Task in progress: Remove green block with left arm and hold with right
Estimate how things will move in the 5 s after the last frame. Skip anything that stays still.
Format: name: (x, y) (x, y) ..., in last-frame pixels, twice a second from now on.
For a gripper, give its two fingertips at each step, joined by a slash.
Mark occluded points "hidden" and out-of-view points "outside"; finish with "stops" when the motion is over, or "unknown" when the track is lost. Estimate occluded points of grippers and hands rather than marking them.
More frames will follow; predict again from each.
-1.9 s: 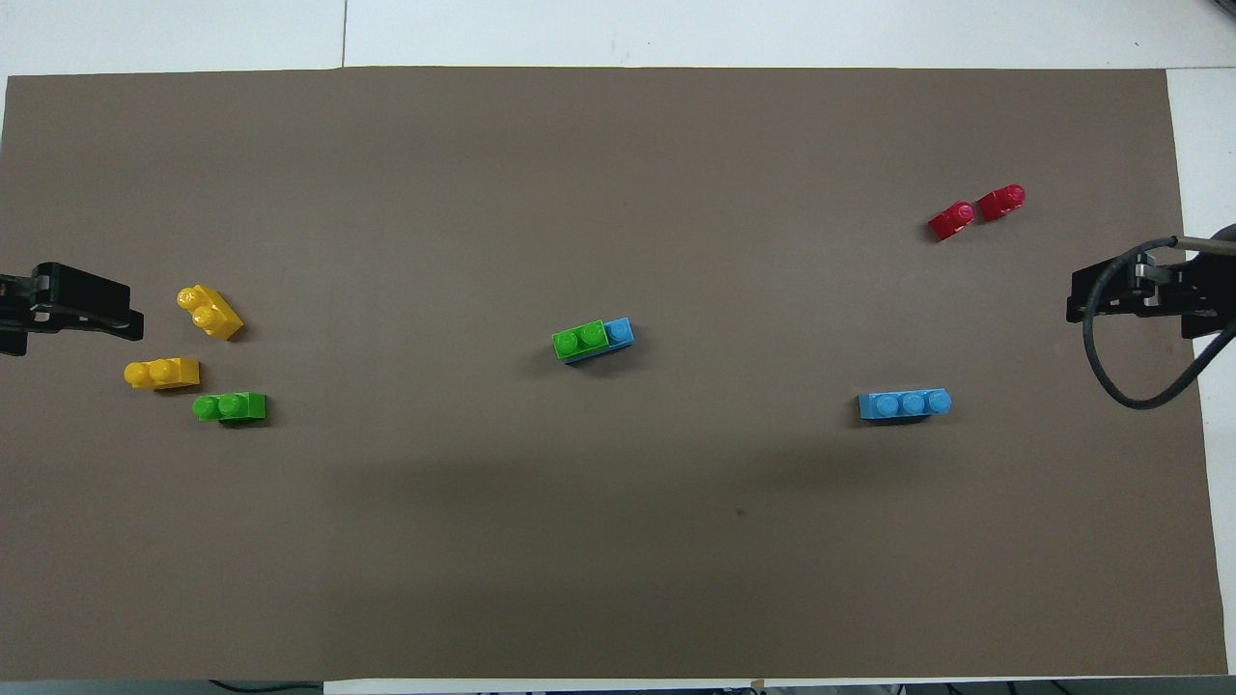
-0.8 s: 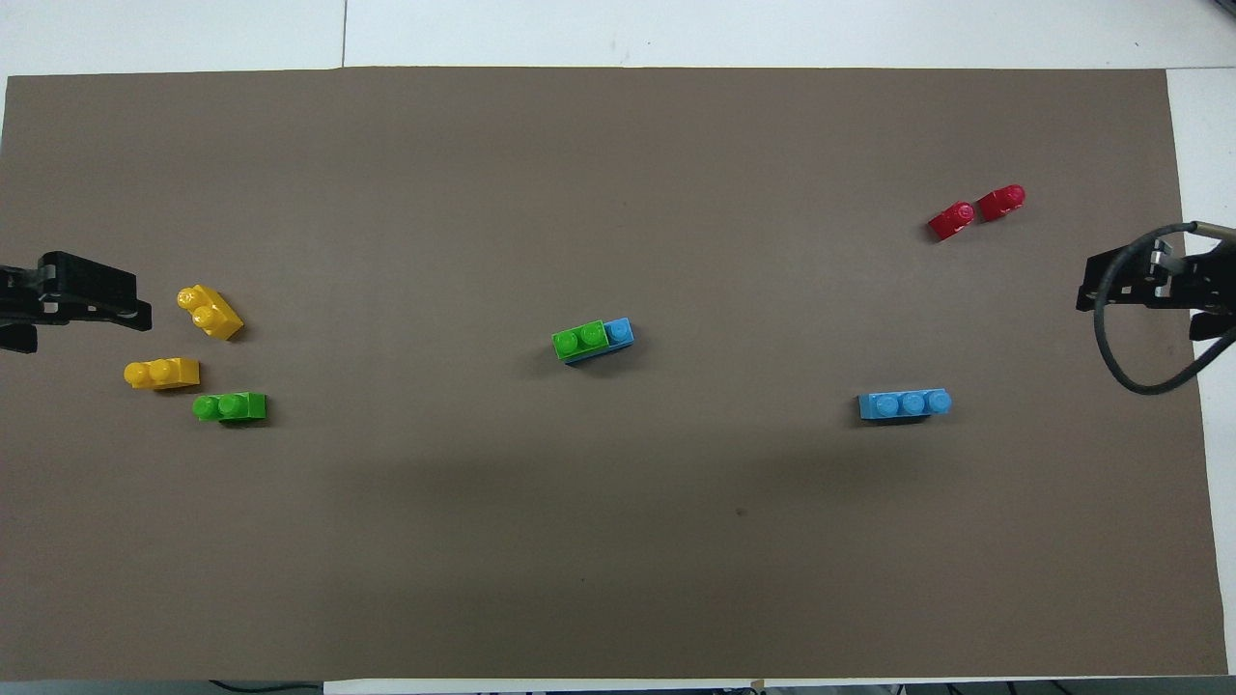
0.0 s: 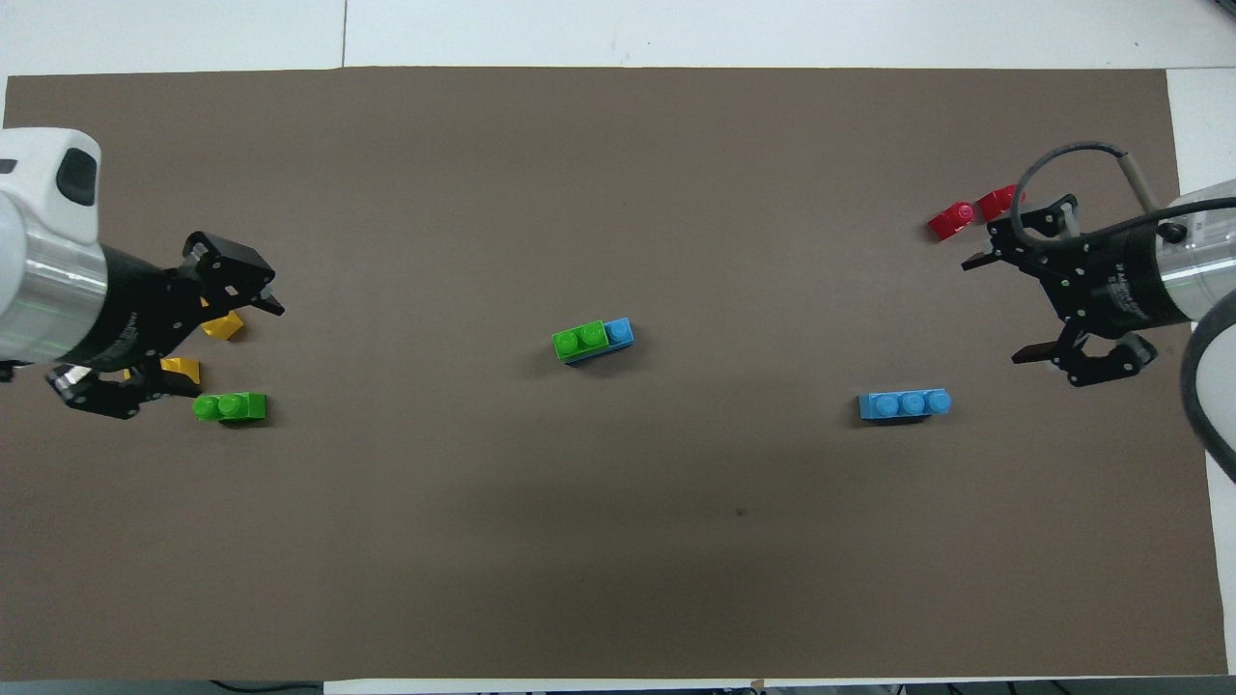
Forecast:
robot's left gripper: (311, 296)/(258, 386) (391, 303)/(398, 400) (480, 325)/(499, 409) (527, 332)/(549, 408) (547, 327)/(569, 398) (561, 328)/(584, 396) (557, 316)/(582, 383) (556, 313)/(580, 379) stops
robot's right gripper: (965, 355)/(928, 268) (852, 346)/(832, 260) (793, 373)/(774, 294) (757, 383)/(738, 309) (731, 384)/(714, 313) (686, 376)/(674, 308) (666, 371)/(654, 302) (641, 370)/(630, 301) (633, 361)/(624, 293) (626, 353)/(617, 285) (620, 350)/(611, 288)

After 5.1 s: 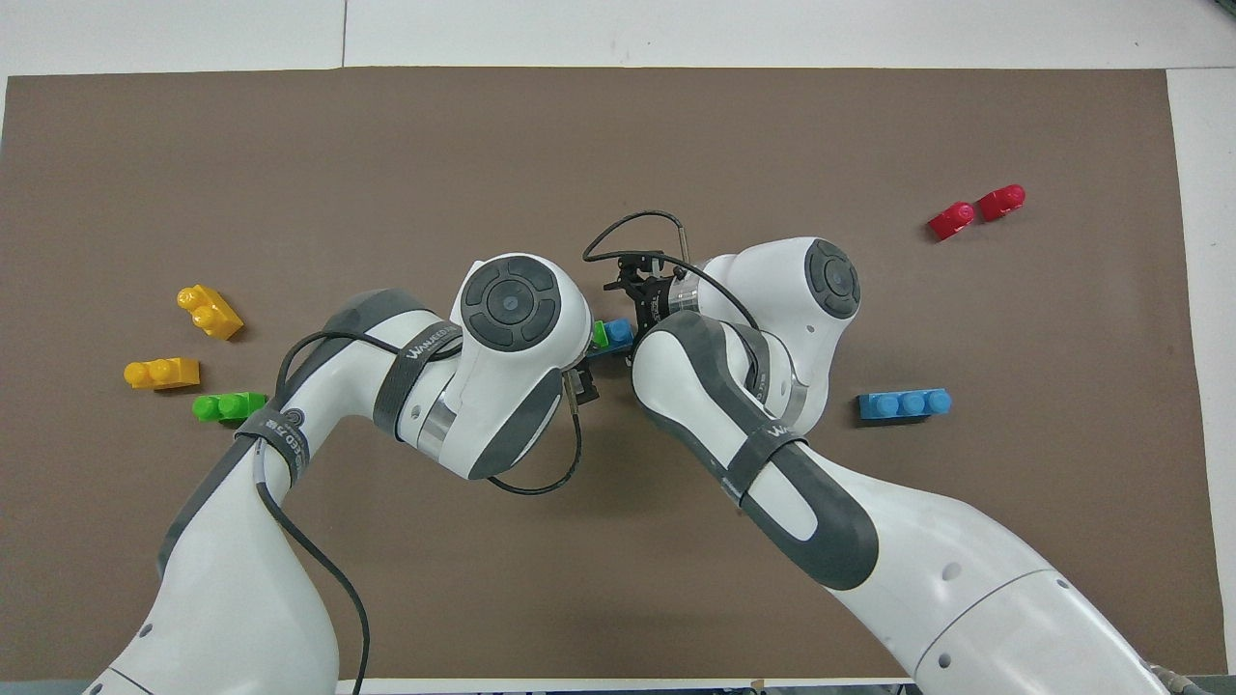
green block: (579, 342) (578, 339) (574, 328) (574, 326) (568, 321) (534, 307) (424, 313) (337, 322) (294, 332) stops
long blue block: (595, 342) (593, 339) (587, 328) (587, 328) (585, 325) (587, 321) (579, 325) (614, 301) (787, 258) (860, 272) (888, 292)
robot's left gripper: (554, 306)/(579, 371) (555, 307)/(580, 371) (554, 307)/(579, 372) (556, 313)/(566, 340) (554, 311)/(563, 336) (501, 300)/(511, 328) (392, 296)/(387, 325) (301, 303)/(287, 327) (295, 311)/(279, 332) (283, 305)/(269, 325) (288, 297)/(263, 331)
robot's right gripper: (619, 350)/(611, 289) (616, 342)/(610, 298) (613, 332)/(610, 307) (613, 332)/(610, 307) (612, 330)/(609, 305) (613, 327)/(611, 302) (606, 331)/(604, 306) (710, 277)/(705, 250) (825, 253)/(819, 226) (913, 265)/(906, 239) (910, 298)/(903, 273)

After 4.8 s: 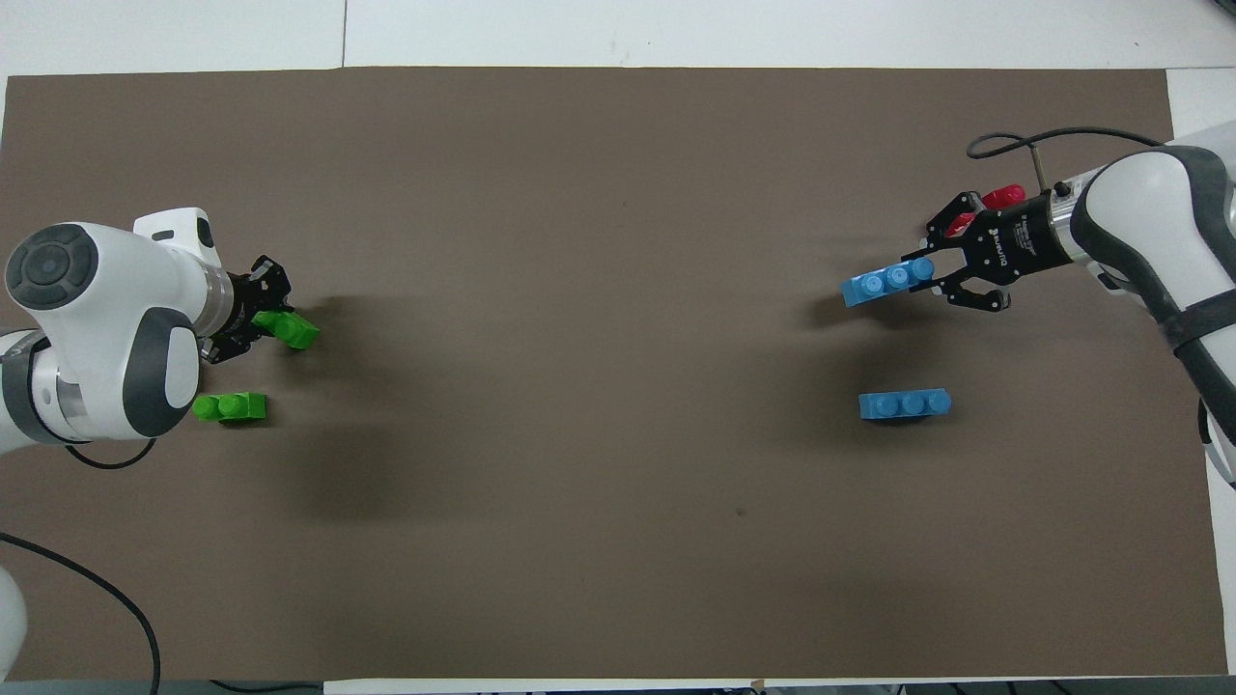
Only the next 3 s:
long blue block: (888, 282) (887, 302) stops
robot's left gripper: (282, 304)/(268, 324) (287, 286)/(244, 337) (244, 249)/(185, 299) (203, 246)/(123, 284) (140, 273)/(37, 304) (121, 298)/(9, 315) (118, 301)/(4, 307)
robot's right gripper: (911, 285)/(904, 260) (909, 310)/(903, 286) (910, 314)/(903, 287) (938, 307)/(923, 242) (1037, 287)/(1000, 218) (1223, 298)/(1126, 260) outside/(1166, 304)

